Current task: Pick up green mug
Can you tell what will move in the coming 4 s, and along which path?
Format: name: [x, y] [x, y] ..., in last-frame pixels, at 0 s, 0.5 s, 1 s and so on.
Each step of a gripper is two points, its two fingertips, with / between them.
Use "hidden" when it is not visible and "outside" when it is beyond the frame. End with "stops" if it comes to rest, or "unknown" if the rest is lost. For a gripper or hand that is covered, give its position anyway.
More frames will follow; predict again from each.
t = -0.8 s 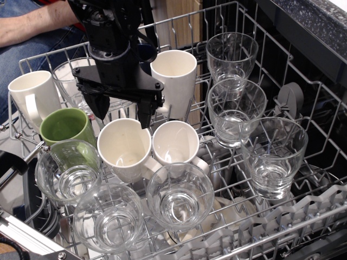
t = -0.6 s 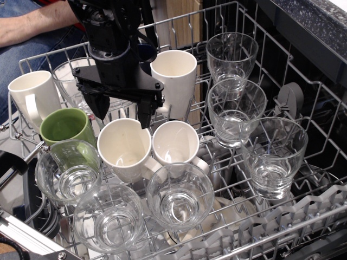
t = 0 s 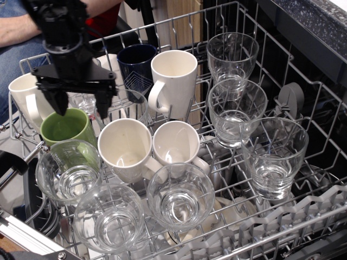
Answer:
green mug: [71, 139] [71, 139] [71, 139] [71, 139] [71, 139] [71, 139] [71, 139] [68, 128] [62, 109]
black robot gripper: [62, 115]/[103, 118] [57, 111]/[93, 114] [56, 122]/[89, 125] [58, 136]/[89, 139] [64, 142]/[94, 145] [72, 141]/[95, 145] [79, 137]/[93, 142] [75, 124]/[89, 130] [70, 100]/[84, 108]

